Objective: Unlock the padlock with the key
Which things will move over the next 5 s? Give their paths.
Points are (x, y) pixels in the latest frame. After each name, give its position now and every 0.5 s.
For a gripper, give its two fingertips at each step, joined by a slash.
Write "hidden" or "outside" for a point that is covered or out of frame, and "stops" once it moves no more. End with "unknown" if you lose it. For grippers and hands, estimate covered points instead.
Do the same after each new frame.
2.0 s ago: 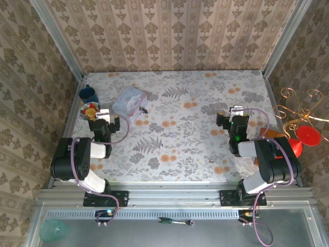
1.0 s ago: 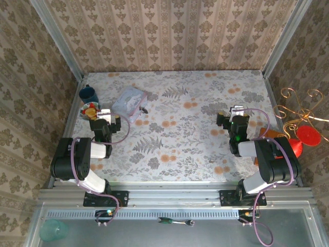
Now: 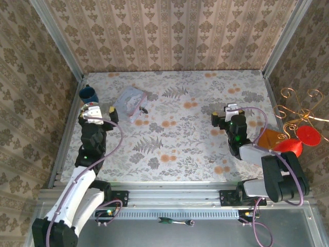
robot's left gripper: (89, 111)/(110, 108) (83, 125)/(102, 116) (94, 133)/(111, 125) (116, 132)/(135, 132) stops
robot's right gripper: (216, 113)/(234, 111) (203, 108)/(222, 101) (200, 105)/(217, 104) (185, 139)/(202, 138) (201, 160)/(214, 159) (205, 164)/(214, 162) (211, 162)/(218, 161) (213, 158)/(219, 157) (210, 163)/(217, 162) (212, 165)/(219, 164) (215, 160)/(219, 160)

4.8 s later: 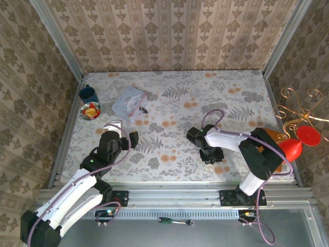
small silver keys on a ring: hidden hidden hidden hidden hidden (161, 140) (159, 142) stops
robot's left gripper: (115, 132)/(134, 132) (115, 132)/(134, 132) (115, 132)/(134, 132) (122, 132)/(140, 133) (141, 137)/(155, 143) (150, 136)/(160, 146) (154, 140)/(158, 145) (155, 141)/(158, 146) (157, 144)/(157, 145) (158, 146)/(158, 146) (155, 142)/(155, 142)
robot's right gripper: (213, 162)/(219, 161) (217, 160)/(219, 160) (216, 158)/(217, 158) (194, 144)/(195, 144) (170, 124)/(171, 125) (164, 132)/(165, 132) (162, 136)/(163, 136) (159, 139)/(159, 139) (160, 138)/(160, 139) (160, 139)/(160, 140) (158, 134)/(165, 133)

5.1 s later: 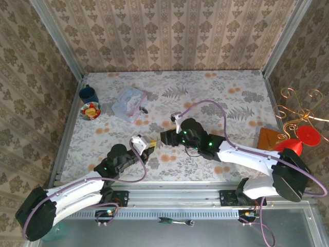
small silver keys on a ring: (157, 142) (159, 146) (160, 147) (163, 148) (163, 149) (162, 149) (162, 150) (159, 138) (157, 129) (158, 127) (159, 127)
robot's left gripper: (156, 142)/(156, 142) (158, 145)/(158, 145) (160, 145)/(160, 146) (161, 148)/(162, 148) (160, 144)/(162, 148) (159, 141)/(162, 147) (163, 146)/(163, 147) (158, 132)/(159, 132) (152, 126)/(152, 126) (156, 122)/(156, 122) (158, 122)/(158, 122)
robot's right gripper: (161, 134)/(168, 131) (168, 144)/(172, 138) (165, 151)/(168, 144) (165, 149)/(166, 146) (166, 147)/(166, 147) (164, 150)/(164, 150) (163, 152)/(163, 152) (162, 145)/(167, 139) (162, 129)/(166, 128) (162, 127)/(165, 128) (161, 128)/(163, 130)

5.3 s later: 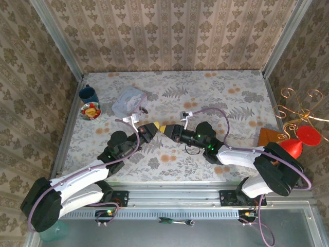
small silver keys on a ring: (160, 128) (159, 127) (159, 127) (164, 131) (180, 140) (186, 145) stops
light blue and pink tin box: (130, 104) (130, 104) (130, 104) (130, 104) (130, 104) (127, 103) (125, 102) stops
robot's left gripper: (159, 123)/(159, 123) (158, 122)/(158, 122) (156, 121)/(157, 121) (129, 124)/(140, 120) (135, 124)/(146, 120) (140, 117)/(150, 114) (134, 112)/(143, 108) (126, 111)/(134, 107) (122, 113)/(130, 109) (123, 113)/(128, 110) (126, 113)/(131, 111)
robot's right gripper: (161, 129)/(162, 129) (161, 128)/(161, 128) (160, 127)/(160, 127) (166, 130)/(166, 130) (183, 137)/(183, 137) (188, 145)/(188, 145) stops

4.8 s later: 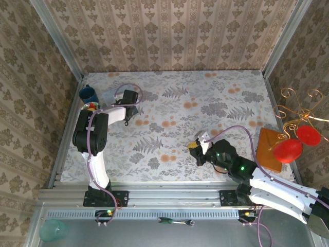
small silver keys on a ring: (188, 147) (188, 146) (189, 146) (190, 145) (189, 144) (187, 144) (183, 144) (181, 143) stops
light blue and pink tin box: (121, 101) (126, 107) (147, 119) (155, 127) (156, 129) (156, 128) (156, 127) (157, 125) stops
robot's left gripper: (125, 112)/(129, 110) (132, 119)/(136, 117) (152, 135)/(157, 134) (158, 146)/(164, 145) (156, 146)/(167, 147) (154, 148)/(163, 150) (155, 144)/(163, 145) (159, 139)/(164, 139) (159, 139)/(162, 139) (161, 139)/(163, 138) (160, 139)/(166, 138)
robot's right gripper: (188, 146)/(189, 146) (189, 145)/(190, 145) (191, 145)/(191, 144) (191, 144)/(192, 144) (191, 143)/(191, 143) (189, 144)/(189, 143) (184, 145)/(185, 144) (183, 142)/(183, 142) (182, 142)/(182, 142) (183, 142)/(183, 142) (185, 141)/(185, 141)

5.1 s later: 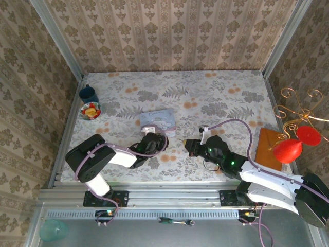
small silver keys on a ring: (183, 141) (183, 142) (184, 142) (177, 140) (175, 140) (171, 139) (169, 137) (169, 137) stops
robot's left gripper: (161, 139)/(166, 138) (162, 138)/(164, 138) (161, 137)/(162, 137) (161, 136)/(162, 135) (161, 133)/(162, 132) (161, 132)/(162, 130) (162, 132)/(163, 131) (163, 130)/(164, 129) stops
robot's right gripper: (185, 141)/(185, 141) (185, 142)/(186, 142) (186, 143)/(186, 143) (180, 141)/(180, 141) (177, 141)/(177, 141) (174, 142)/(174, 142) (172, 139)/(172, 139) (171, 139)/(171, 139) (171, 138)/(171, 138) (172, 136)/(172, 137) (172, 135)/(172, 136)

